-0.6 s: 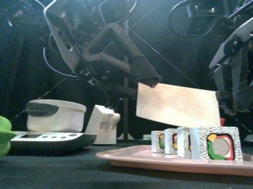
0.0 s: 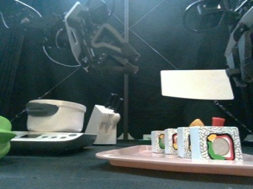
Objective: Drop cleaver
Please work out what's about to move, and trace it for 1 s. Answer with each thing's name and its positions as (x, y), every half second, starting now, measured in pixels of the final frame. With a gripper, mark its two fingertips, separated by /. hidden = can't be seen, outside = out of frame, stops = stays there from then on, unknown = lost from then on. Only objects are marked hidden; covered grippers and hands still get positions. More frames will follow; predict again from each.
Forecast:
toy cleaver with dark handle: (199, 84) (208, 107) hidden
left gripper: (138, 57)/(137, 70) (118, 54)/(118, 63) (103, 56)/(104, 65)
right gripper: (247, 85)/(239, 84) (252, 110)/(246, 107) (251, 127)/(244, 125)

